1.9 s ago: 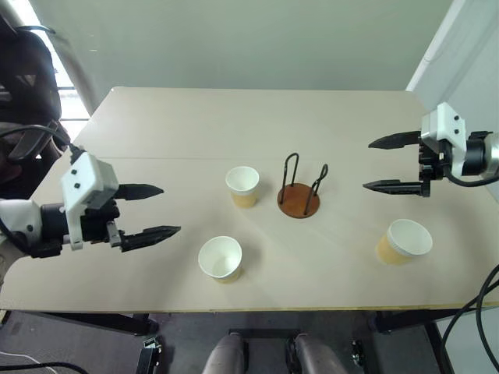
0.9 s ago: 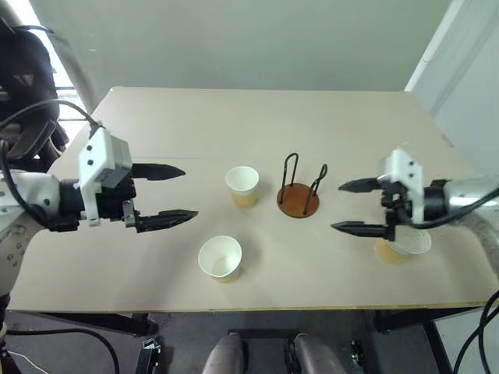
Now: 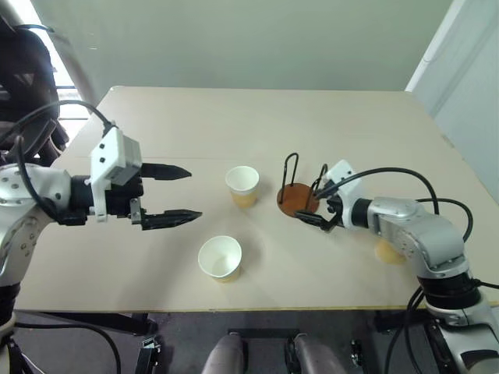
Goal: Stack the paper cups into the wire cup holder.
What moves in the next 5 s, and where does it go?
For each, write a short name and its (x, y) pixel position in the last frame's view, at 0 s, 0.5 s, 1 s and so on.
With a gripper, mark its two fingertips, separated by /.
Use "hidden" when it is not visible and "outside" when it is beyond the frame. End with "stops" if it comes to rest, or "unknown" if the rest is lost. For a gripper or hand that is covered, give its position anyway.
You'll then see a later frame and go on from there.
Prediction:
wire cup holder with wooden base: (300, 192) (300, 192) (293, 228) (294, 244) (295, 259) (295, 260) (296, 260) (297, 260) (297, 260) (294, 259) (292, 259)
stack of yellow paper cups: (404, 242) (404, 242) (404, 242) (404, 242) (404, 242) (405, 243) (406, 243) (407, 244) (407, 244) (394, 196) (351, 157)
left gripper: (192, 175)/(203, 213) (190, 175)/(201, 213) (190, 175)/(201, 213) (193, 176)/(203, 214) (196, 176)/(205, 215) (205, 183)/(209, 225) (216, 192)/(213, 239) (221, 198)/(214, 247) (215, 197)/(210, 246) (206, 195)/(203, 245) (204, 197)/(201, 246)
right gripper: (313, 196)/(294, 213) (305, 192)/(299, 196) (301, 227)/(299, 231) (304, 242)/(303, 250) (308, 258)/(307, 269) (339, 245)/(338, 273) (377, 235)/(375, 271) (405, 228)/(404, 272) (405, 241)/(401, 262) (405, 201)/(393, 215) (377, 160)/(356, 181)

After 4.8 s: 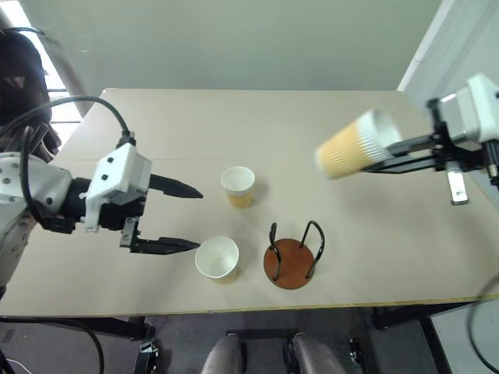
wire cup holder with wooden base: (292, 259) (292, 259) (292, 259) (292, 259) (292, 259) (292, 259) (293, 259) (296, 259) (299, 260) (302, 261) (304, 261)
stack of yellow paper cups: (358, 145) (340, 176) (322, 206) (297, 249) (298, 249) (298, 250) (299, 250) (301, 250) (305, 251) (309, 252) (312, 252)
yellow paper cup: (219, 259) (219, 259) (219, 259) (219, 259) (219, 259) (219, 259) (218, 258) (217, 246) (246, 204) (300, 171) (310, 200)
yellow paper cup: (240, 186) (240, 186) (240, 186) (240, 186) (240, 186) (240, 186) (241, 186) (243, 186) (247, 187) (251, 187) (253, 187)
left gripper: (203, 196)/(200, 245) (205, 198)/(202, 248) (206, 200)/(204, 250) (207, 202)/(205, 252) (214, 223)/(204, 270) (220, 244)/(203, 288) (223, 262)/(205, 297) (215, 254)/(217, 271) (238, 207)/(246, 229) (289, 170)/(296, 196) (300, 200)/(300, 223)
right gripper: (386, 148)/(362, 170) (363, 178)/(346, 199) (340, 207)/(331, 227) (310, 236)/(320, 255) (353, 211)/(359, 244) (396, 187)/(398, 234) (431, 168)/(429, 227) (434, 175)/(433, 235) (434, 187)/(436, 254) (430, 196)/(433, 270) (434, 196)/(432, 270)

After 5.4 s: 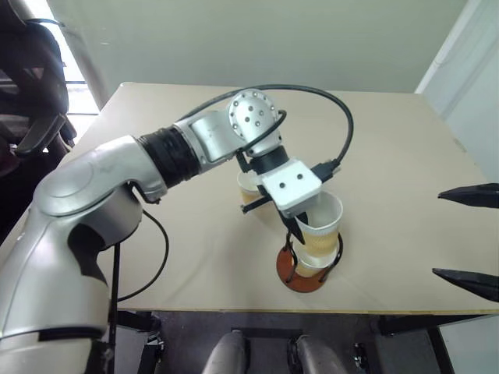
stack of yellow paper cups: (314, 252) (314, 253) (302, 252) (313, 253) stops
yellow paper cup: (319, 223) (317, 241) (302, 248) (314, 249) stops
yellow paper cup: (254, 186) (254, 186) (246, 189) (259, 187) (260, 187) (273, 191) (295, 199) (312, 209) (312, 224) (314, 233) (313, 244)
left gripper: (308, 224)/(304, 244) (314, 235)/(296, 245) (292, 160)/(270, 194) (261, 169)/(246, 200) (263, 182)/(253, 204) (273, 193)/(267, 209) (289, 204)/(285, 218) (302, 217)/(299, 229) (301, 231)/(297, 242) (313, 227)/(292, 245) (303, 209)/(265, 240)
right gripper: (437, 196)/(432, 270) (438, 193)/(430, 266) (434, 182)/(422, 247) (425, 173)/(409, 226) (429, 171)/(412, 223) (432, 177)/(417, 234) (435, 185)/(424, 248) (438, 191)/(429, 259) (438, 193)/(426, 262) (436, 194)/(424, 263) (434, 187)/(423, 252)

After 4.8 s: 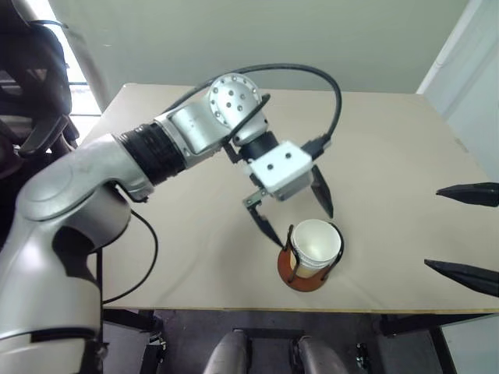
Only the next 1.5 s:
wire cup holder with wooden base: (307, 260) (301, 258) (296, 256) (292, 255)
stack of yellow paper cups: (313, 252) (307, 251) (300, 249) (296, 248)
yellow paper cup: (314, 249) (308, 246) (301, 244) (297, 243)
yellow paper cup: (316, 245) (309, 242) (302, 240) (298, 238)
left gripper: (332, 218)/(284, 248) (259, 196)/(238, 228) (185, 174)/(191, 209) (139, 159)/(163, 194)
right gripper: (436, 192)/(424, 261) (430, 179)/(422, 237) (425, 165)/(420, 214) (416, 155)/(414, 198)

